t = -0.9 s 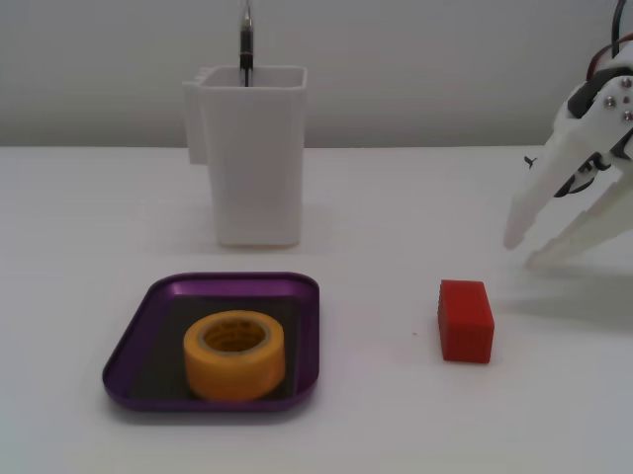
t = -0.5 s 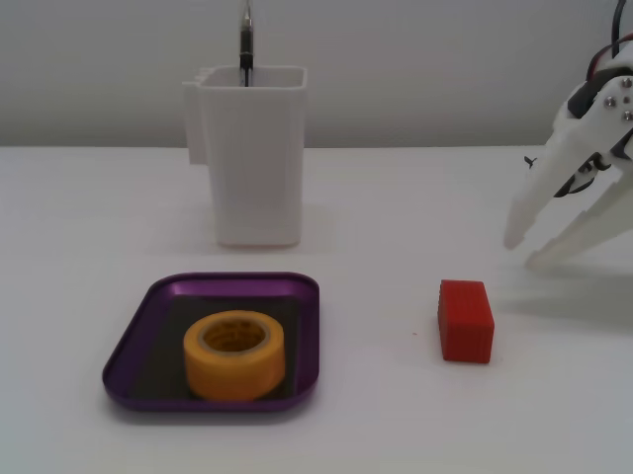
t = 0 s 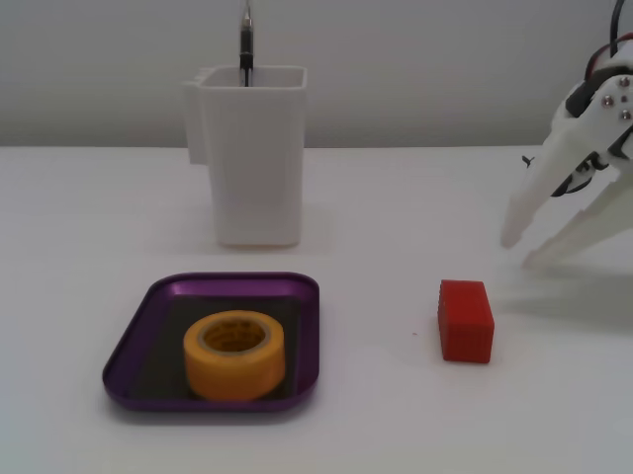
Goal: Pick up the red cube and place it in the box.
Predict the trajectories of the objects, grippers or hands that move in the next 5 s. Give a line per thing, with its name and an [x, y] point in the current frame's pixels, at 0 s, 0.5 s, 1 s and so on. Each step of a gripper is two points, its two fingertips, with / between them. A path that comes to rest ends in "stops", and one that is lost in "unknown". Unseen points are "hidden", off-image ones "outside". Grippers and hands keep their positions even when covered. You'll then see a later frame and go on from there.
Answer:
red block: [466, 321] [466, 321] [466, 321] [466, 321] [486, 311] [448, 188] [340, 173] [273, 259] [268, 278] [252, 285] [237, 292]
gripper: [531, 256]/[524, 250] [509, 175]/[485, 157] [535, 277]/[440, 274] [520, 339]/[428, 336] [532, 362]/[514, 363] [466, 158]/[450, 152] [324, 209]/[312, 199] [262, 283]/[250, 276] [267, 297]/[255, 291] [265, 299]/[231, 281] [328, 84]/[289, 48]

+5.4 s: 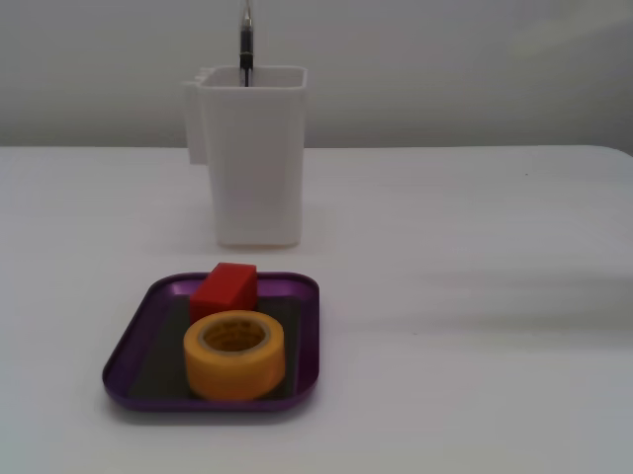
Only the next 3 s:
gripper: [507, 45]/[482, 1] [528, 251]/[499, 226] [543, 296]/[511, 277] [588, 325]/[552, 306] [586, 317]/[585, 316] stops

